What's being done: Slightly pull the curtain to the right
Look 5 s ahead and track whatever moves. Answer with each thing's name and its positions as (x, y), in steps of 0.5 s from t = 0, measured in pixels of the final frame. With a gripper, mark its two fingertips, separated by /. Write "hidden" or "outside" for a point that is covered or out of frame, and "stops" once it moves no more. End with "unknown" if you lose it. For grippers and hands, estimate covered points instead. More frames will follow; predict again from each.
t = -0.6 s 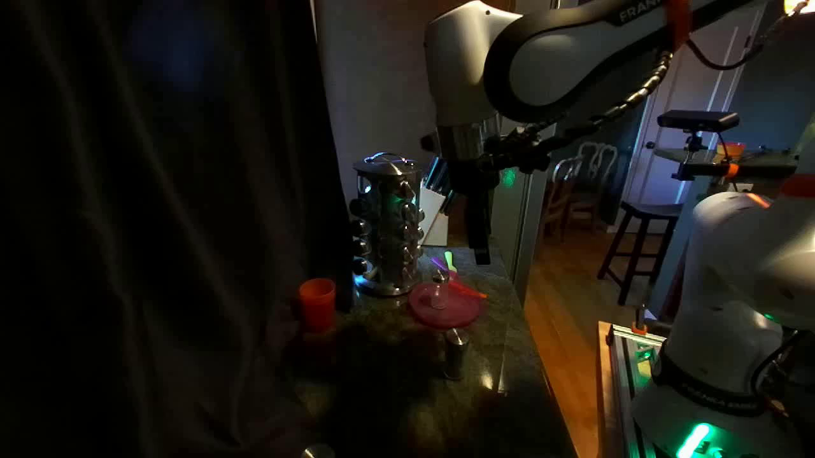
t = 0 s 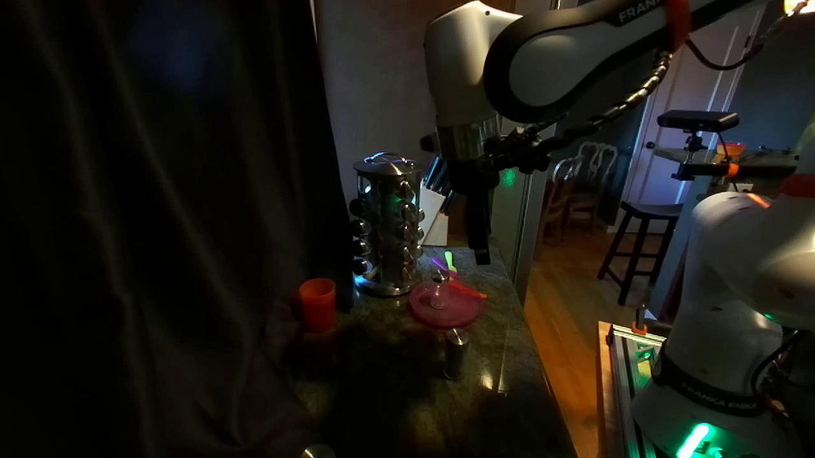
black robot gripper: (483, 263)/(475, 247) (469, 207)/(458, 192) (456, 151)/(441, 137) (443, 118)/(426, 105) (423, 102)/(412, 91) (389, 81)/(389, 74) (353, 59)/(363, 57) (343, 55)/(356, 54) (322, 63)/(339, 62) (312, 64)/(325, 62) (319, 59)/(327, 57)

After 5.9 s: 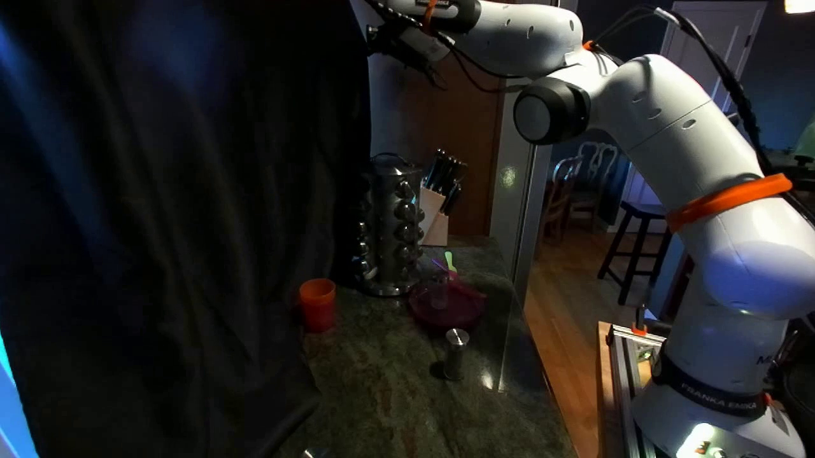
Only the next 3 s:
black robot gripper: (344, 52)/(349, 51) (346, 38)/(351, 38) (345, 38)/(350, 38) (343, 46)/(348, 46) (335, 50)/(340, 50) (325, 45)/(330, 45) outside

